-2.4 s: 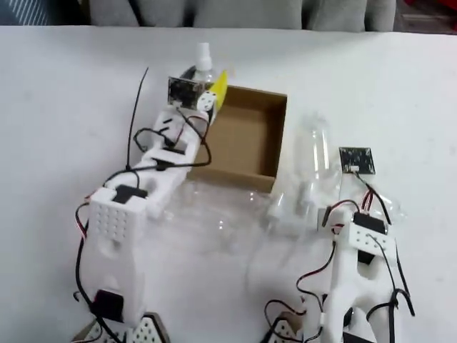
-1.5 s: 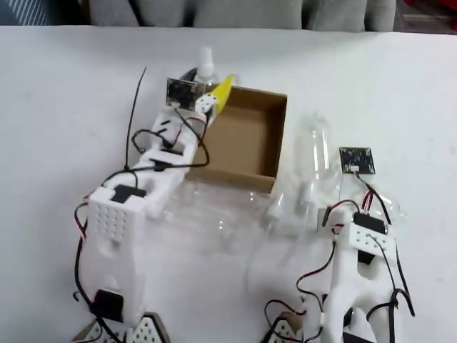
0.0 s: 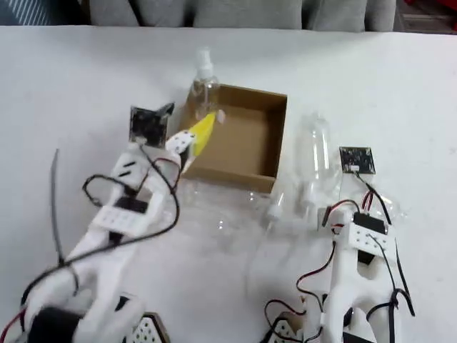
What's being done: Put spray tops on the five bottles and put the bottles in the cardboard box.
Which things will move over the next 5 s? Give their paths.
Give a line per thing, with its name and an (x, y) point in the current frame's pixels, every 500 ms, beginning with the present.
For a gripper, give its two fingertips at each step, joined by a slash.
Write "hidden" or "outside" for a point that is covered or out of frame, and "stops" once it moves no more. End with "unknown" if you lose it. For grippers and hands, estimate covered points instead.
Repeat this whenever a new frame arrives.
clear plastic bottle: (198, 219) (198, 219) (198, 219) (198, 219) (198, 219) (198, 219) (198, 219) (198, 219) (195, 220) (191, 222) (173, 229)
left gripper: (174, 103)/(216, 112) (144, 143)/(187, 154) (114, 183)/(159, 195) (120, 194)/(146, 221) (146, 204)/(155, 243) (182, 209)/(180, 249) (205, 207)/(199, 245) (211, 207)/(204, 250) (210, 205)/(206, 251) (209, 202)/(210, 249) (193, 205)/(204, 246)

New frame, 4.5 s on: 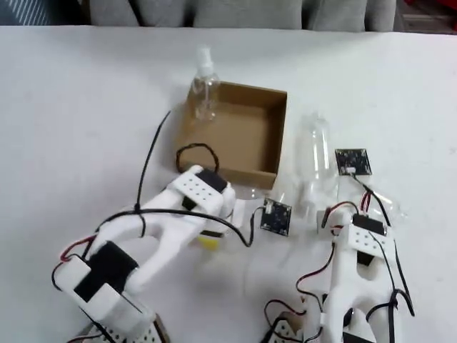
clear plastic bottle: (191, 222) (173, 229) (161, 234) (156, 236) (156, 236) (155, 235) (150, 239) (147, 239) (145, 236) (143, 234) (141, 229)
left gripper: (209, 202)/(210, 249) (193, 205)/(204, 246) (172, 209)/(195, 235) (164, 210)/(192, 235) (163, 211)/(190, 242) (161, 214)/(186, 245) (154, 217)/(182, 237) (150, 217)/(180, 235) (146, 215)/(180, 237) (143, 213)/(181, 238) (142, 211)/(170, 231)

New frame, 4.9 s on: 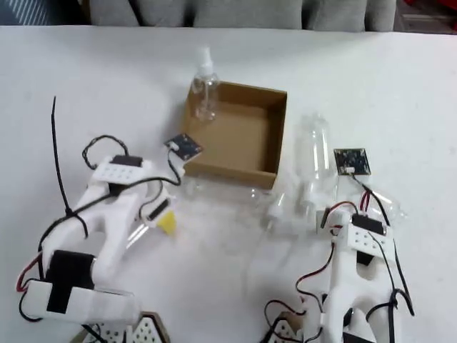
clear plastic bottle: (143, 230) (136, 227) (134, 227) (134, 227) (134, 227) (134, 227) (134, 227) (134, 227) (134, 226) (134, 218) (130, 177)
white spray top: (289, 227) (289, 227) (289, 227) (289, 227) (289, 227) (289, 227) (292, 224) (303, 209) hidden hidden hidden
white spray top: (275, 212) (275, 212) (275, 212) (275, 212) (275, 212) (275, 212) (276, 211) (280, 207) stops
white spray top: (308, 200) (308, 200) (308, 200) hidden hidden hidden hidden hidden (321, 204) stops
left gripper: (144, 212)/(171, 234) (134, 207)/(164, 222) (132, 207)/(163, 221) (132, 207)/(163, 221) (132, 207)/(163, 221) (132, 207)/(163, 220) (132, 207)/(163, 220) (132, 207)/(163, 220) (132, 206)/(163, 220) (130, 197)/(162, 210) (119, 154)/(155, 161)
right gripper: (345, 224)/(356, 226) (344, 224)/(355, 226) (328, 217)/(338, 211) (315, 226)/(319, 209) (304, 234)/(303, 207) (299, 238)/(298, 210) (298, 230)/(298, 213) (309, 207)/(320, 192) (335, 162)/(356, 154) (347, 144)/(373, 140) (342, 115)/(369, 117)

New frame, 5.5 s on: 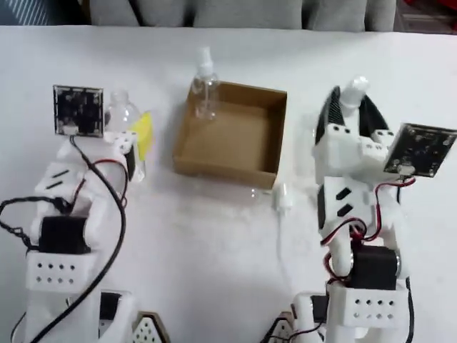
clear plastic bottle: (126, 136) (132, 156) (131, 169) (131, 169) (132, 170) (133, 171) (134, 172) (137, 173) stops
white spray top: (351, 97) (248, 94) (143, 93) (140, 92) (152, 81) (164, 71) (139, 76) (141, 78) (137, 83) (129, 88) (127, 95)
left gripper: (108, 111)/(149, 112) (112, 139)/(153, 140) (117, 146)/(150, 151) (119, 146)/(152, 151) (119, 148)/(155, 152) (120, 149)/(159, 153) (124, 149)/(159, 156) (126, 151)/(162, 158) stops
right gripper: (337, 86)/(365, 94) (228, 91)/(265, 86) (116, 91)/(140, 69) (113, 91)/(135, 69) (125, 79)/(156, 62) (137, 67)/(176, 54) (116, 73)/(150, 61) (119, 75)/(154, 63) (115, 80)/(150, 67) (108, 85)/(140, 71) (106, 92)/(135, 78)

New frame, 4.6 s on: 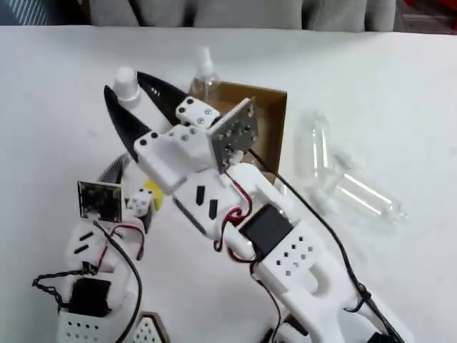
clear plastic bottle: (139, 175) (139, 175) (135, 173) (129, 170) (131, 171) (130, 171) (131, 171) (129, 171) (129, 171) (132, 171) (134, 169)
white spray top: (128, 89) (127, 96) (123, 102) (119, 106) (117, 109) (116, 110) (121, 128) (119, 128) (119, 129) (122, 131) (125, 131)
left gripper: (128, 153)/(163, 161) (127, 153)/(163, 161) (122, 151)/(159, 159) (114, 148)/(151, 156) (116, 149)/(154, 157) (115, 149)/(153, 157) (116, 149)/(154, 157) (114, 149)/(154, 156) (115, 149)/(155, 154) (118, 150)/(156, 154) (119, 147)/(158, 146)
right gripper: (106, 86)/(138, 71) (106, 94)/(134, 80) (103, 100)/(129, 86) (99, 104)/(124, 91) (99, 109)/(122, 95) (98, 109)/(120, 96) (99, 115)/(132, 94) (99, 114)/(113, 106) (115, 95)/(124, 92) (117, 94)/(125, 91) (233, 151)/(241, 147)

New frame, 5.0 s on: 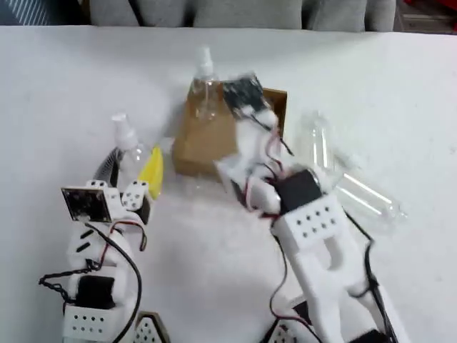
clear plastic bottle: (134, 169) (134, 169) (140, 155) (158, 146) (177, 120) (196, 84) (204, 93) (208, 101) (208, 109) (205, 110) (203, 112)
white spray top: (125, 131) (125, 131) (121, 130) (120, 137) (133, 100) (169, 41) (195, 51) (206, 61) (207, 72) (203, 75) (201, 78)
left gripper: (119, 147)/(158, 146) (119, 147)/(158, 146) (115, 139)/(164, 133) (127, 129)/(180, 128) (144, 92)/(200, 100) (161, 58)/(223, 59) (185, 67)/(232, 73) (195, 75)/(235, 84) (196, 83)/(235, 92) (192, 85)/(229, 91) (190, 87)/(225, 91)
right gripper: (233, 151)/(241, 147) (276, 195)/(289, 195) (314, 201)/(321, 202) (326, 208)/(334, 211) stops

